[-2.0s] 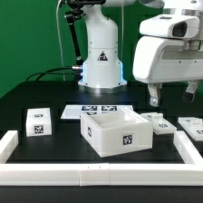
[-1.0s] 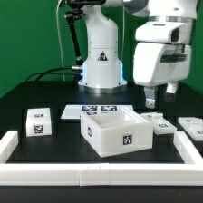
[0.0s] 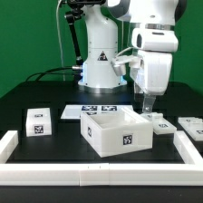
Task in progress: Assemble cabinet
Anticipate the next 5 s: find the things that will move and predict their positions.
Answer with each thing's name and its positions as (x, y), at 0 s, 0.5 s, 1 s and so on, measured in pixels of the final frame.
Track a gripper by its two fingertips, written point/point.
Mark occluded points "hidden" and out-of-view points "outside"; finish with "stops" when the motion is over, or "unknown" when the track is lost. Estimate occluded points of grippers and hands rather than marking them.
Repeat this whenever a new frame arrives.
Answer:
white cabinet body: (116, 131) (116, 131) (116, 131) (116, 131) (116, 131) (116, 131) (116, 131) (115, 132) (118, 134) (137, 140) (157, 146)
gripper: (147, 112)/(138, 102) (146, 114)/(133, 103) (131, 108)/(115, 97) (126, 110)/(111, 99) (119, 116)/(106, 103) (118, 126)/(106, 111) (113, 120)/(110, 116) (112, 119)/(111, 118) (115, 122)/(114, 121) (141, 132)/(140, 131) (162, 137)/(161, 136)

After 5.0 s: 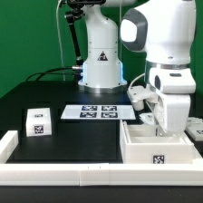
white cabinet door: (197, 128) (197, 128) (197, 128) (197, 128) (197, 128) (197, 128) (197, 128) (197, 128) (197, 128) (197, 128) (192, 124)
gripper: (162, 137)/(161, 136) (159, 138)/(158, 136) (162, 143)/(155, 132) (163, 136)/(154, 122) (181, 105)/(172, 97) (194, 108)/(180, 100) (199, 115)/(184, 106) (200, 129)/(186, 117) (201, 127)/(192, 119) (197, 124)/(196, 123) (195, 121)/(194, 120)

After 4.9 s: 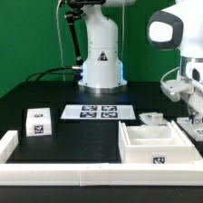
white cabinet door: (196, 128) (177, 106) (162, 109) (155, 111) (155, 112) (155, 113) (155, 113) (154, 113) (154, 113) (155, 114) (157, 113)
gripper: (197, 124)/(196, 123) (178, 101)/(177, 100) (155, 102)/(154, 101) (154, 107)/(153, 106) (154, 107)/(153, 106) (155, 107)/(154, 106) (154, 108)/(153, 107) (153, 108)/(152, 107) (153, 107)/(152, 106) (154, 108)/(153, 107) (156, 108)/(155, 107)

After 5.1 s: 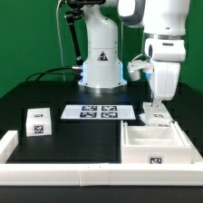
white cabinet door: (157, 113) (158, 113) (158, 115) (159, 115) (159, 116) (161, 123) (163, 127) (165, 132) (168, 137) stops
gripper: (156, 108)/(156, 107) (157, 108)/(156, 107) (157, 109)/(157, 108) (158, 109)/(158, 108) (158, 110)/(158, 109) (160, 117)/(160, 116) (161, 121)/(161, 120) (163, 126)/(162, 125) (166, 132)/(165, 130) (167, 131)/(166, 129) (168, 125)/(161, 114)

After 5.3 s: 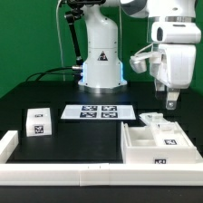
white cabinet door: (158, 123) (158, 123) (158, 123) (158, 123) (158, 123) (158, 123) (158, 123) (153, 119) (143, 112) (134, 109) (132, 110)
gripper: (170, 108)/(161, 100) (171, 106)/(161, 99) (177, 108)/(161, 102) (173, 110)/(159, 104) (169, 116)/(156, 108) (168, 124)/(155, 114) (161, 122)/(157, 119) (159, 120)/(158, 119) (143, 108)/(143, 107) (136, 107)/(136, 106) (135, 108)/(135, 107)

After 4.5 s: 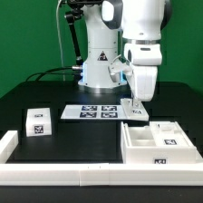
white cabinet door: (134, 109) (132, 110) (130, 111) (131, 112) (132, 114) (133, 115) (134, 115) (133, 115) (133, 115) (133, 117) (132, 118)
gripper: (136, 107)/(136, 106) (135, 108)/(135, 107) (132, 108)/(132, 107) (131, 110)/(130, 109) (130, 112)/(130, 111) (135, 113)/(135, 112) (135, 113)/(135, 112) (134, 113)/(134, 112) (134, 113)/(133, 112) (135, 114)/(134, 113) (133, 115)/(132, 114)

